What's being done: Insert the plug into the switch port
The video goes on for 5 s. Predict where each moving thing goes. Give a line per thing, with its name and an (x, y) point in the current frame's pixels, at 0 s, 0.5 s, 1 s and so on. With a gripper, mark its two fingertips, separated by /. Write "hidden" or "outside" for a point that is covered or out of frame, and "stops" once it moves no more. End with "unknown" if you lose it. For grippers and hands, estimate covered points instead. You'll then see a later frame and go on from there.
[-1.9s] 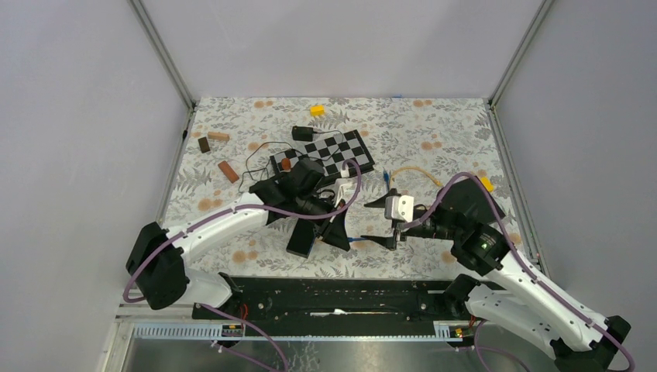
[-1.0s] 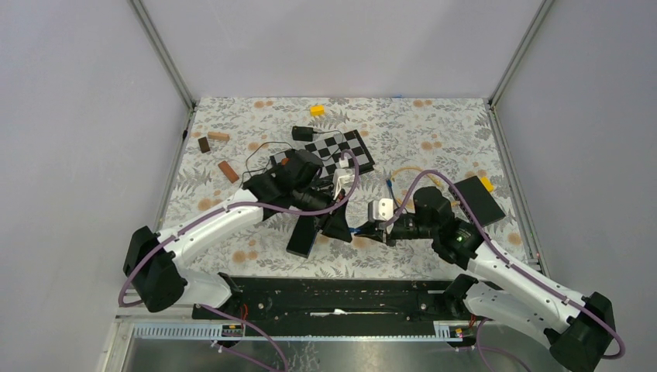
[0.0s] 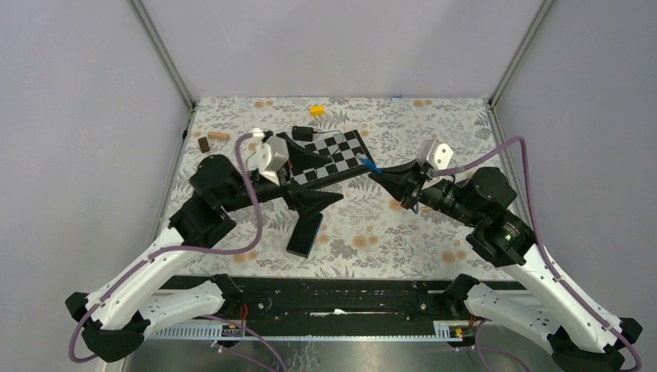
blue ethernet cable: (401, 191) (396, 200) (390, 206) (392, 202) (395, 174) (414, 175) (426, 180) (424, 184) (419, 179) (412, 178) (396, 181)
robot's left gripper: (334, 161)/(344, 193) (326, 157)/(334, 200) (333, 162)/(336, 204) (334, 167)/(334, 210) (337, 166)/(338, 208) (337, 166)/(338, 208) (338, 171)/(339, 212) (335, 173)/(335, 214) (334, 173)/(335, 214) (335, 171)/(336, 213) (342, 168)/(342, 212)
robot's right gripper: (370, 171)/(370, 171) (361, 191)/(361, 191) (354, 199)/(354, 198) (354, 197)/(354, 197) (362, 183)/(362, 183) (392, 171)/(392, 171) (424, 164)/(424, 164) (422, 172)/(422, 172) (396, 169)/(396, 169) (380, 167)/(380, 167) (348, 175)/(348, 175)

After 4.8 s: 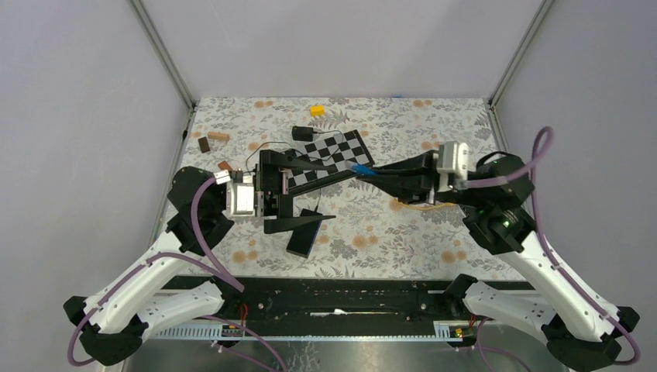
blue ethernet cable: (400, 180) (386, 184) (378, 188) (379, 189) (381, 191) (382, 193) (384, 193) (400, 201) (397, 225) (392, 239) (386, 249)
robot's left gripper: (336, 169)/(336, 214) (348, 162)/(348, 206) (347, 162)/(348, 204) (351, 169)/(351, 193) (351, 178)/(351, 181) (351, 186)/(351, 189) (343, 152)/(350, 196) (317, 145)/(339, 153) (296, 192)/(320, 189) (288, 227)/(308, 222) (290, 237)/(306, 234)
robot's right gripper: (356, 171)/(357, 171) (344, 180)/(344, 180) (338, 187)/(338, 187) (345, 180)/(345, 180) (345, 185)/(346, 177) (345, 195)/(346, 186) (345, 186)/(345, 186) (354, 187)/(354, 187) (345, 232)/(345, 232) (338, 255)/(338, 255) (329, 259)/(329, 259)

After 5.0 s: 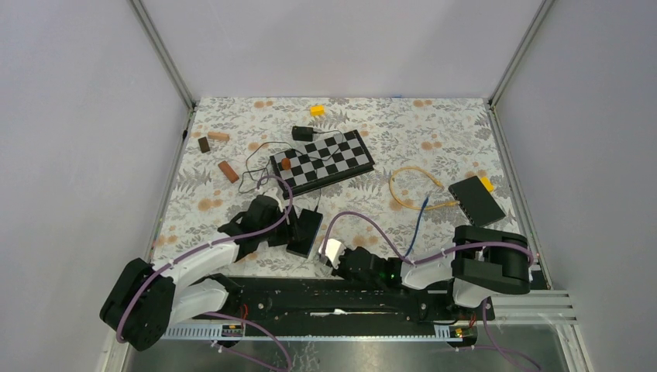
small black network switch: (305, 233) (309, 231) (311, 231) (312, 230) (314, 229) (314, 229) (314, 228) (315, 227) (317, 227) (320, 224) (323, 220)
robot's left gripper: (291, 237)/(306, 234) (296, 236)/(310, 233) (299, 234)/(312, 232) (300, 232)/(312, 231) (301, 231)/(312, 230) (302, 231)/(313, 229) (302, 229)/(312, 228) (302, 233)/(313, 231) (304, 232)/(314, 231) (308, 229)/(318, 229) (311, 225)/(321, 225)
robot's right gripper: (329, 259)/(329, 259) (327, 257)/(327, 257) (329, 254)/(329, 254) (329, 252)/(329, 252) (329, 251)/(329, 251) (330, 249)/(330, 249) (330, 248)/(330, 248) (330, 247)/(330, 247) (331, 247)/(331, 247) (332, 243)/(332, 243) (334, 239)/(334, 239)

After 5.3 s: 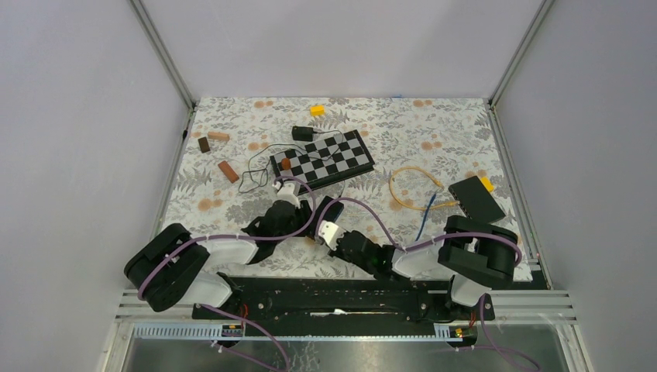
blue ethernet cable: (391, 239) (393, 238) (394, 237) (393, 239) (386, 239) (373, 238) stops
small black network switch: (324, 219) (325, 217) (328, 219) (326, 222) (314, 231) (303, 239) stops
robot's left gripper: (313, 223)/(323, 223) (313, 223)/(323, 223) (316, 224)/(325, 224) (313, 227)/(323, 228) (300, 234)/(322, 234) (281, 212)/(305, 207) (279, 209)/(304, 204) (280, 204)/(305, 199) stops
robot's right gripper: (335, 237)/(335, 237) (337, 235)/(337, 235) (339, 238)/(339, 238) (339, 239)/(339, 239) (328, 251)/(328, 251) (318, 257)/(320, 247) (347, 196)/(362, 188) (415, 169)/(433, 178) (420, 184)/(436, 193) (417, 168)/(432, 180) (430, 174)/(445, 192)

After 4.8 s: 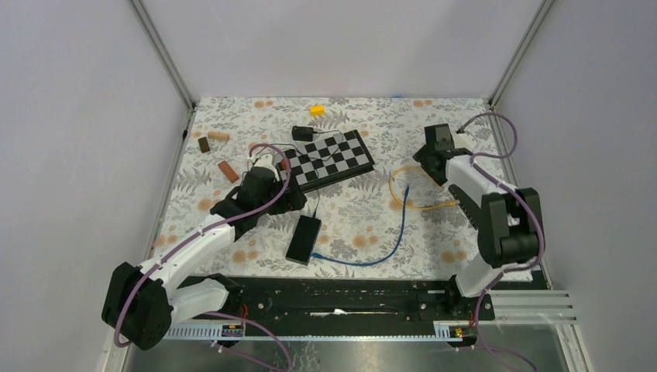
yellow ethernet cable: (418, 189) (418, 189) (418, 189) (418, 189) (437, 165) (423, 139) (408, 154) (393, 172) (379, 189) (377, 199) (371, 209)
robot's left gripper: (280, 202)/(305, 198) (281, 202)/(306, 198) (280, 202)/(306, 198) (280, 202)/(306, 198) (281, 193)/(307, 189) (281, 168)/(308, 164) (269, 117)/(296, 126) (303, 123)/(315, 155) (348, 144)/(356, 181) (360, 151)/(364, 193) (366, 174)/(364, 214)
robot's right gripper: (422, 160)/(437, 176) (439, 189)/(453, 206) (442, 200)/(453, 214) (448, 200)/(453, 206) (462, 160)/(463, 160) (441, 94)/(442, 95) (378, 127)/(379, 126) (374, 146)/(375, 144) (381, 158)/(381, 157) (375, 176)/(375, 175) (363, 170)/(363, 169)

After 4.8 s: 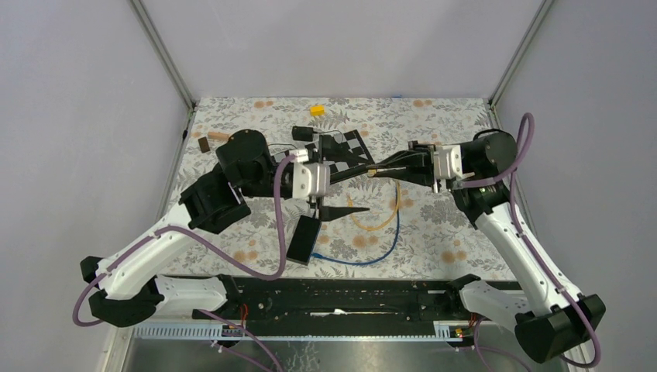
yellow ethernet cable: (377, 203) (363, 216) (357, 223) (359, 223) (358, 225) (366, 231) (369, 234) (369, 232) (374, 219) (384, 202) (395, 197)
robot's left gripper: (371, 163)/(371, 207) (363, 175)/(361, 211) (360, 189)/(357, 212) (360, 195)/(358, 209) (362, 201)/(361, 205) (364, 205)/(364, 205) (364, 203)/(364, 203) (365, 201)/(365, 201) (366, 198)/(366, 198) (379, 162)/(379, 163) (383, 152)/(383, 152)
robot's right gripper: (368, 172)/(367, 171) (353, 183)/(353, 181) (348, 197)/(348, 196) (349, 198)/(349, 197) (349, 200)/(349, 199) (354, 204)/(353, 203) (356, 203)/(356, 202) (357, 200)/(357, 199) (358, 200)/(358, 199) (361, 168)/(382, 141) (368, 175)/(390, 146)

